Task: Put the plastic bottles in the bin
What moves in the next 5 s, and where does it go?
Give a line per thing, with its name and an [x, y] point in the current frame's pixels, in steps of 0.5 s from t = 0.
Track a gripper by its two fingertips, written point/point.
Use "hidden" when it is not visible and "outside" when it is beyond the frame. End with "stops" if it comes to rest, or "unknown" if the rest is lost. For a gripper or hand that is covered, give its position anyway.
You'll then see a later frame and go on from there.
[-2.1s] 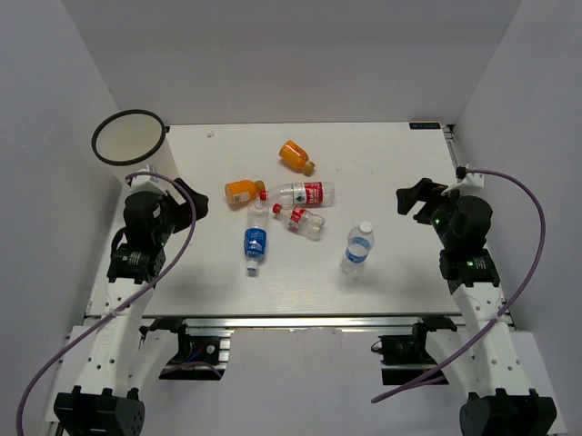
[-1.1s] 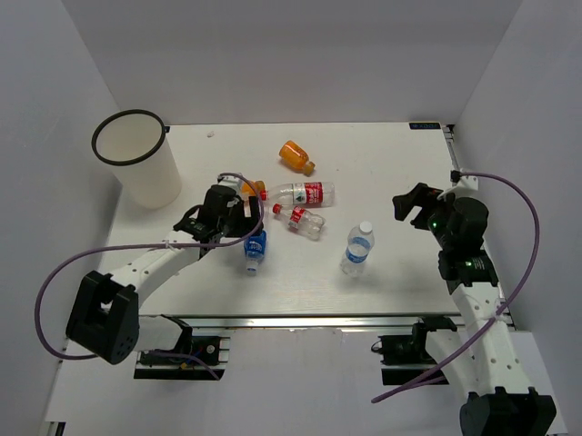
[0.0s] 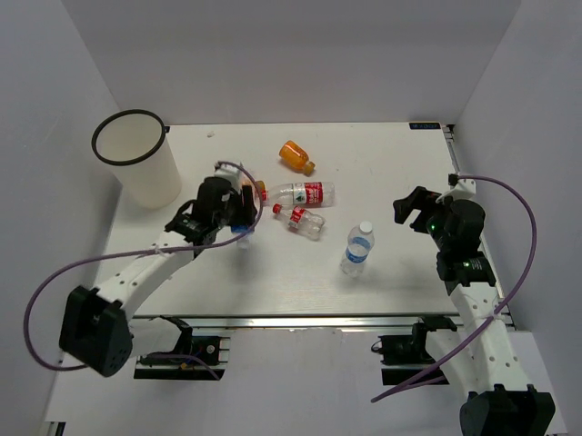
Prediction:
clear bottle with dark blue label: [244, 211] [121, 99] [107, 91] hidden hidden hidden hidden hidden hidden hidden hidden
orange juice bottle: [244, 192] [244, 192] [244, 192] [244, 192] [244, 192] [244, 194] [243, 197] [215, 164] [135, 85] hidden hidden
robot's left gripper: [236, 208]/[255, 210] [118, 106]/[143, 97] [96, 98]/[117, 90] [97, 121]/[127, 107] [201, 99]/[229, 118] [240, 177]/[253, 195] [241, 194]/[253, 208] [224, 171]/[239, 182] [94, 91]/[123, 83] [95, 123]/[126, 109] [106, 115]/[137, 102]
robot's right gripper: [396, 201]/[423, 207] [394, 202]/[421, 207] [392, 201]/[419, 205] [389, 202]/[416, 205] [386, 199]/[412, 199] [387, 198]/[414, 199] [388, 198]/[415, 199] [386, 199]/[413, 199] [385, 200]/[411, 200] [384, 202]/[410, 201] [367, 215]/[389, 196]

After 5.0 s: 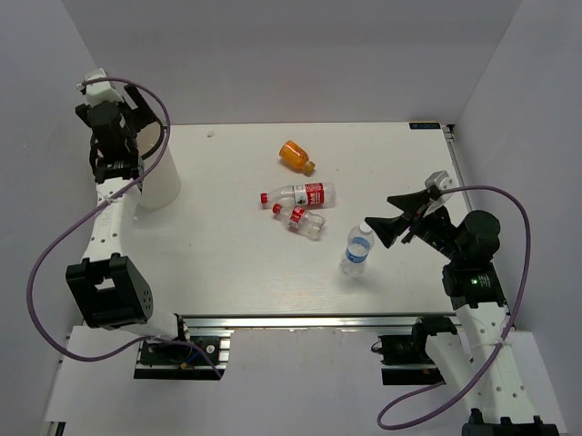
clear bottle with light blue label: [357, 250] [357, 250] [357, 250] [352, 243] [342, 230] [333, 237] [318, 211] [198, 118] [117, 103] [127, 125] [134, 140]
robot's left gripper: [110, 112]/[141, 100] [214, 160]/[241, 157] [220, 186]/[247, 185] [239, 194]/[265, 197] [301, 208]/[316, 234] [337, 217]/[346, 246] [338, 209]/[347, 223] [188, 106]/[208, 103] [92, 103]/[108, 93] [93, 117]/[121, 101] [111, 110]/[141, 94]
robot's right gripper: [366, 216]/[386, 197] [348, 227]/[369, 211] [355, 228]/[366, 222] [355, 221]/[366, 215] [344, 200]/[354, 194] [334, 208]/[342, 201] [341, 196]/[363, 182] [377, 165]/[409, 164] [375, 170]/[407, 167] [330, 214]/[351, 196] [307, 227]/[324, 208]

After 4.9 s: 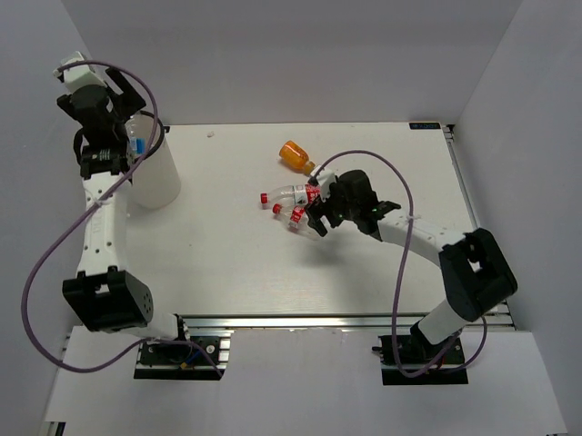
clear bottle with light blue label: [134, 140] [133, 139] [133, 138] [133, 138] [133, 138] [135, 138] [137, 138] [139, 139] [141, 140] [143, 140] [145, 139]
small red-capped cola bottle: [300, 221] [297, 220] [289, 211] [286, 206] [284, 205] hidden hidden hidden hidden hidden [123, 149]
robot's left gripper: [97, 104]/[128, 87] [181, 179]/[202, 166] [232, 198]/[252, 188] [259, 200]/[278, 190] [264, 187]/[272, 183] [164, 121]/[176, 114] [74, 124]/[84, 115] [77, 133]/[87, 123] [84, 138]/[101, 124] [94, 151]/[119, 134] [87, 121]/[113, 98]
robot's right gripper: [308, 224]/[325, 204] [302, 231]/[317, 213] [292, 231]/[304, 215] [286, 226]/[298, 210] [279, 229]/[293, 212] [290, 218]/[308, 201] [312, 195]/[333, 180] [306, 198]/[318, 177] [304, 204]/[312, 183] [298, 211]/[304, 191] [302, 207]/[308, 194]

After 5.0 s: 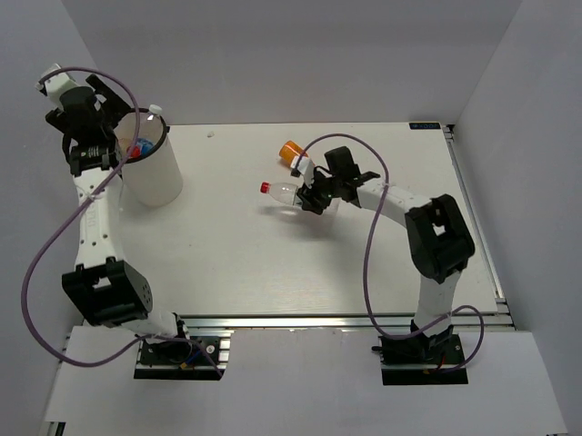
small red-capped cola bottle: [124, 149] [121, 149] [120, 150] [119, 150] [119, 150] [119, 150] hidden hidden hidden hidden [128, 160]
large red-capped cola bottle: [301, 197] [301, 194] [299, 189] [295, 188] [293, 189] [192, 112] [111, 98] hidden hidden hidden hidden
robot's left gripper: [87, 121]/[113, 98] [226, 162]/[249, 155] [248, 175]/[270, 169] [261, 170]/[281, 166] [272, 169]/[281, 168] [168, 95]/[184, 88] [71, 86]/[86, 75] [95, 108]/[108, 99] [105, 116]/[119, 109] [109, 123]/[122, 116] [94, 115]/[123, 101]
robot's right gripper: [302, 207]/[308, 194] [301, 209]/[308, 195] [297, 203]/[304, 191] [287, 201]/[295, 190] [284, 208]/[295, 192] [298, 185]/[319, 171] [306, 190]/[327, 178] [303, 195]/[323, 183] [297, 175]/[318, 163] [293, 165]/[311, 152] [294, 163]/[305, 155]

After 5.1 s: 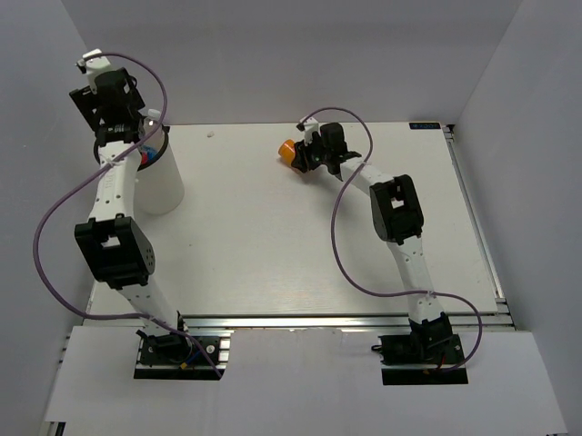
orange juice bottle: [296, 156] [305, 163] [302, 182] [295, 184] [266, 176] [165, 127] [111, 102] hidden hidden hidden [111, 141]
robot's left gripper: [91, 111]/[120, 96] [128, 106]/[157, 91] [261, 185]/[283, 182] [278, 183]/[298, 180] [278, 176]/[294, 174] [156, 103]/[179, 91] [89, 117]/[108, 101] [95, 142]/[113, 128] [94, 146]/[119, 126] [75, 121]/[102, 99] [210, 172]/[239, 162]
robot's right gripper: [294, 163]/[302, 157] [301, 173]/[312, 164] [297, 196]/[305, 185] [289, 197]/[296, 186] [283, 204]/[292, 187] [295, 202]/[308, 186] [304, 202]/[321, 186] [307, 205]/[325, 190] [308, 206]/[326, 191] [308, 205]/[326, 192] [343, 201]/[367, 198]

